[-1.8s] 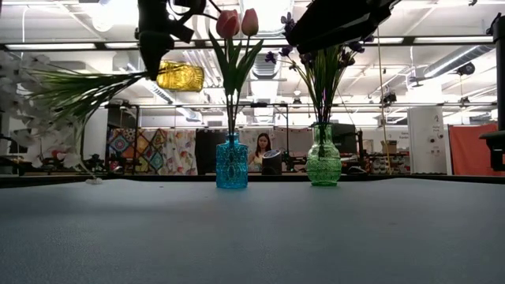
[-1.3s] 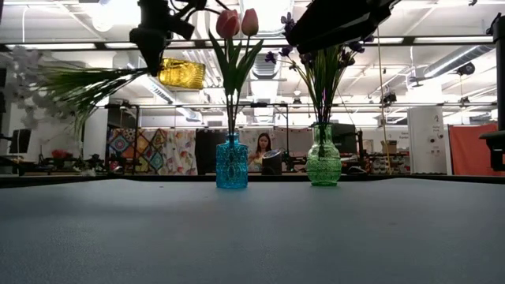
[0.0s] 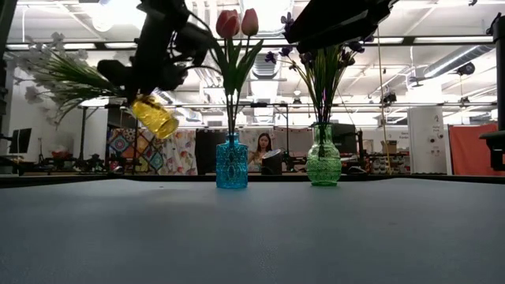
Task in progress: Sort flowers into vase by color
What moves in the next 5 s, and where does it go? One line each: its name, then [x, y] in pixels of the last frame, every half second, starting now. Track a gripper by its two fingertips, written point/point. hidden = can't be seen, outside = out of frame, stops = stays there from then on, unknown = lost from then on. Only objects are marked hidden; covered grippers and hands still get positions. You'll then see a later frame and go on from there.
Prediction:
yellow glass vase: [152, 115] [133, 128] [114, 140] [114, 151] [116, 157] stops
white flower bouquet: [71, 80] [70, 79] [70, 78] [83, 78] [97, 76] [103, 71] [109, 67] [102, 67] [95, 66] [95, 67] [103, 67]
robot's left gripper: [140, 102]/[132, 103] [112, 116]/[102, 117] [105, 122]/[94, 122] [116, 129]/[105, 129] [121, 135]/[109, 135] [122, 136]/[108, 136] [129, 135]/[108, 136] [139, 131]/[109, 136] [125, 134]/[95, 148] [125, 133]/[96, 148] [129, 130]/[95, 148]
robot's right gripper: [286, 26]/[296, 41] [285, 26]/[295, 41] [282, 22]/[293, 38] [282, 21]/[293, 38] [281, 20]/[293, 37] stops

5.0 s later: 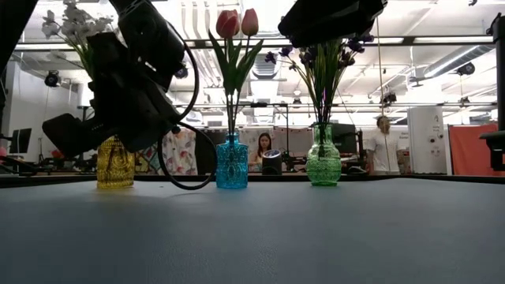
white flower bouquet: [103, 67] [109, 67] stops
robot's left gripper: [129, 130]/[95, 148] [142, 126]/[112, 145] [136, 128]/[102, 144] [159, 59]/[115, 77] outside outside outside outside outside outside outside
robot's right gripper: [280, 17]/[291, 35] [280, 17]/[291, 35] [280, 17]/[291, 35] [281, 19]/[291, 35] [284, 19]/[292, 35] outside/[329, 21] outside outside outside outside outside

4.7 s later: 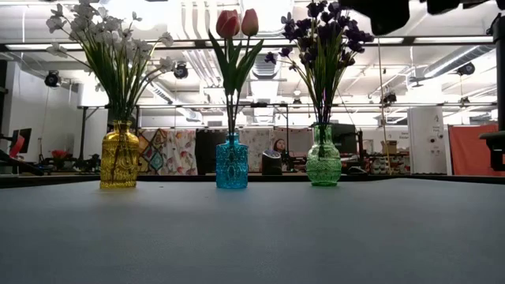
robot's left gripper: outside outside outside [31, 83]/[31, 83] [13, 118]/[12, 118] [7, 121]/[7, 121] [40, 116]/[40, 116] [40, 115]/[40, 115] [50, 113]/[50, 113] [56, 72]/[56, 72] [22, 68]/[22, 68]
robot's right gripper: outside outside outside/[383, 4] outside/[382, 5] outside/[386, 12] [423, 0]/[404, 21] [415, 43]/[402, 54] stops

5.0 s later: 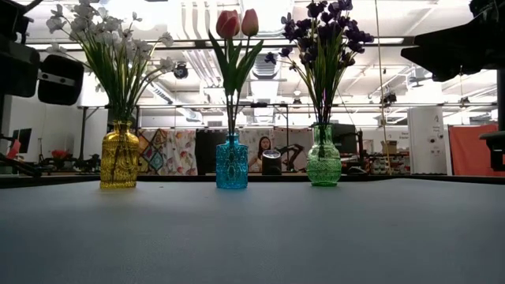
robot's left gripper: [22, 68]/[22, 68] [53, 64]/[53, 64] [62, 71]/[62, 71] [85, 50]/[85, 50] [107, 63]/[107, 63] [109, 63]/[109, 63] [109, 56]/[109, 56] stops

